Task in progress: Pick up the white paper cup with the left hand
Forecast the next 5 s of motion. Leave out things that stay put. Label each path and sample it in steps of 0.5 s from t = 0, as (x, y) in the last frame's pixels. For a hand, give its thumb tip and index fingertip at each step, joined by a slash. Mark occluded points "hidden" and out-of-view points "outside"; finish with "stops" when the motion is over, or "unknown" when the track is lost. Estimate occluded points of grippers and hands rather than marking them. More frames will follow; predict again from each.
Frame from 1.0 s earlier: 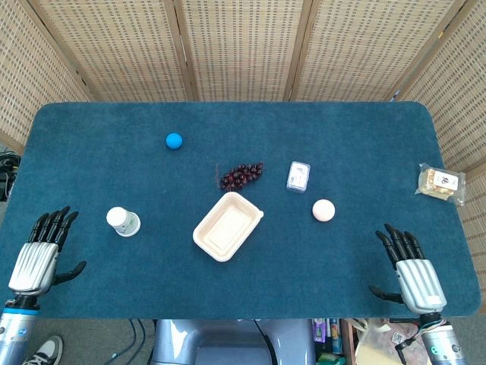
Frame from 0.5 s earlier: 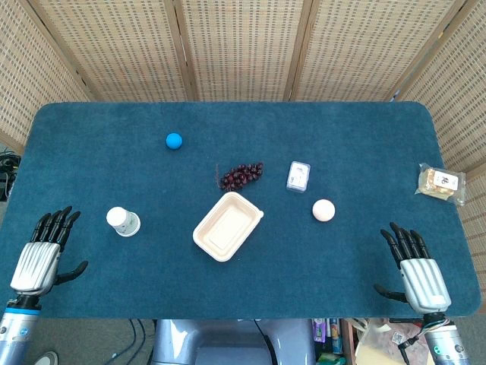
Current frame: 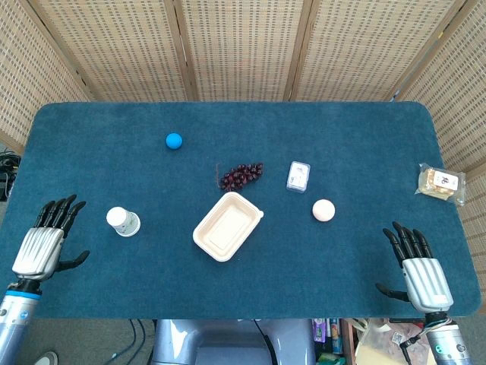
left robot hand: (89, 252)/(85, 202) (87, 233)/(91, 192) (100, 230)/(108, 192) (107, 230)/(114, 194) (112, 230)/(117, 197) (115, 230)/(120, 201) stops

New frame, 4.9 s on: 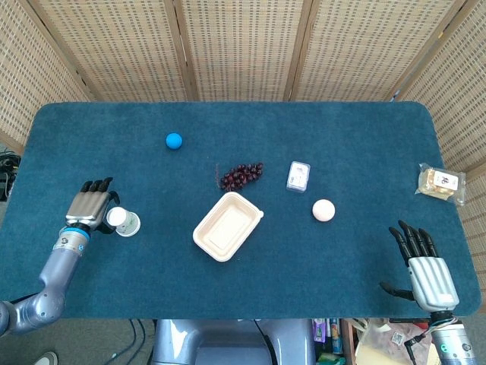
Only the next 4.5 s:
white paper cup: (124, 221) (124, 221) (124, 221) (123, 220) (120, 212) (106, 198) (86, 200) (82, 214) (86, 220) (87, 221)
left robot hand: (115, 229)/(118, 203) (116, 229)/(119, 205) (117, 229)/(119, 205) (117, 227)/(119, 204) (113, 221)/(116, 198) (96, 207)/(98, 182) (76, 209)/(77, 184) (74, 221)/(74, 198) (76, 225)/(77, 197) (82, 222)/(78, 176)

